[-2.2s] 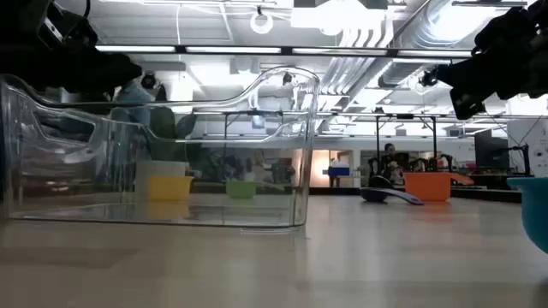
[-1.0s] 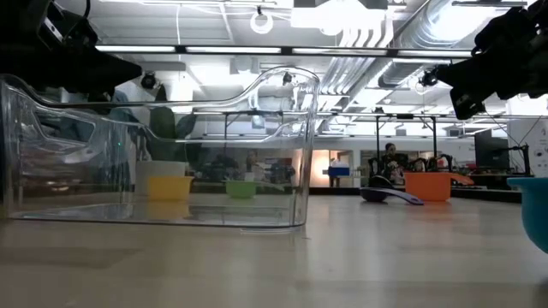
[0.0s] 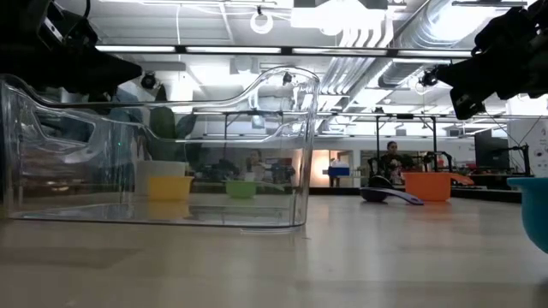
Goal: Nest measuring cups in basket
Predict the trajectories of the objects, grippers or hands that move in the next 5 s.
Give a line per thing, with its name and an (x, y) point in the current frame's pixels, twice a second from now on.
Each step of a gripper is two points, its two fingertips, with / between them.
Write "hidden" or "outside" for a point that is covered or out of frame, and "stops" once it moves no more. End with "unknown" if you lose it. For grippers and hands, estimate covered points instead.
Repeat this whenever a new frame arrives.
orange measuring cup: (430, 187) (430, 187) (430, 187) (430, 187) (430, 187) (430, 187) (430, 187) (430, 187) (430, 186) (419, 180) (388, 150)
robot's right gripper: (436, 77)/(436, 77) (436, 77)/(436, 77) (436, 77)/(436, 77) (436, 77)/(436, 77) (431, 34)/(431, 34) (424, 34)/(423, 40) (390, 93)/(410, 109) (443, 161)/(473, 164) (440, 184)/(468, 191) (423, 179)/(424, 179) (379, 150)/(379, 150)

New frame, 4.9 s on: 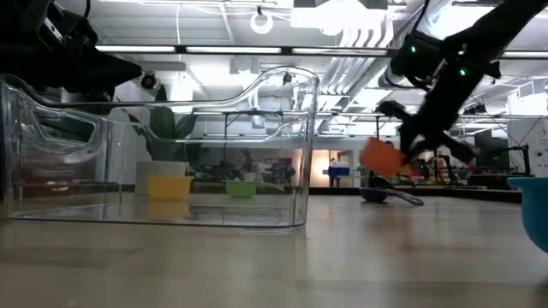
orange measuring cup: (384, 158) (406, 119) (412, 143) (408, 165) (406, 175) (404, 183) (405, 185) (406, 187) stops
robot's right gripper: (394, 162)/(394, 163) (407, 118)/(407, 118) (428, 149)/(428, 149) (417, 164)/(417, 164) (410, 175)/(410, 175) (411, 175)/(413, 176) (411, 176)/(417, 178) (401, 151)/(420, 162) (404, 83)/(425, 109) outside outside

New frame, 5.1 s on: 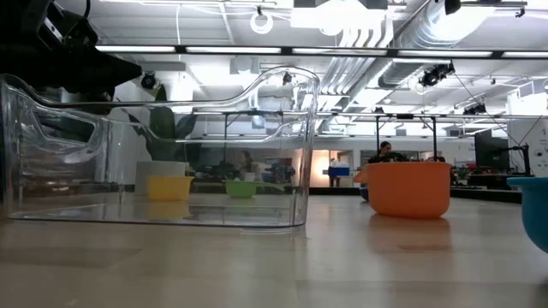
robot's left gripper: (142, 72)/(142, 72) (142, 72)/(142, 72) (131, 0)/(131, 0) outside outside outside outside outside outside outside outside

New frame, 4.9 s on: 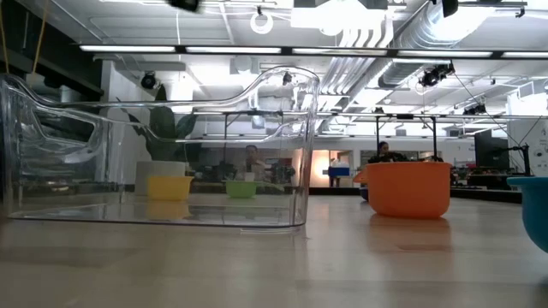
red measuring cup: hidden (398, 82) (397, 105) (396, 128) (397, 148) (397, 172) (397, 181) stops
robot's left gripper: outside (344, 67)/(344, 67) (362, 111)/(362, 111) (356, 127)/(357, 126) (360, 125)/(364, 121) (350, 112)/(364, 97) (285, 22)/(296, 4) (216, 5)/outside (216, 4)/outside (217, 6)/outside (215, 11)/outside
robot's right gripper: outside outside outside outside outside outside outside (402, 107)/(410, 113) (434, 189)/(434, 189) (388, 179)/(388, 179) (380, 173)/(380, 173)

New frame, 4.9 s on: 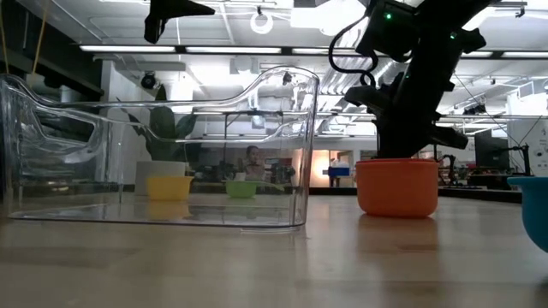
teal measuring cup: (536, 211) (536, 211) (536, 211) (534, 213) (531, 214) (528, 215) (524, 217) stops
robot's right gripper: (380, 176)/(380, 176) (439, 132)/(439, 132) outside outside outside outside outside outside outside (440, 56)/(440, 56) (368, 124)/(368, 124)

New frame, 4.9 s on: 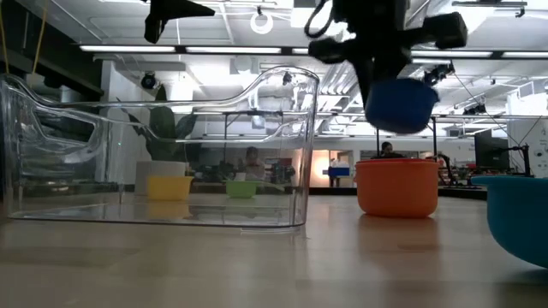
orange measuring cup: (397, 188) (397, 188) (396, 188) (391, 188) (391, 188) (391, 188) (386, 188) stops
red measuring cup: (397, 181) (397, 181) (396, 181) (391, 181) (391, 181) (391, 181) (385, 181) stops
dark blue measuring cup: (400, 105) (400, 120) (395, 130) (391, 171) (392, 175) (392, 175) (387, 176) stops
clear plastic basket: (159, 156) (159, 156) (159, 156) (159, 156) (159, 156) (159, 156) (159, 156) (159, 156) (159, 156) (133, 152) (102, 143)
robot's left gripper: (215, 11)/outside (215, 11)/outside (215, 12)/outside (215, 11)/outside (215, 12)/outside (215, 12)/outside (215, 12)/outside (252, 60)/(253, 57) (332, 102)/(332, 102) (296, 135)/(296, 135) (271, 133)/(271, 133)
robot's right gripper: (370, 115)/(369, 115) (371, 128)/(371, 128) (366, 127)/(362, 127) (376, 123)/(349, 124) (462, 139)/(460, 140) (430, 181)/(430, 181) (380, 177)/(380, 177) (396, 158)/(396, 158) (401, 135)/(401, 135) (403, 131)/(403, 131) (395, 132)/(395, 132)

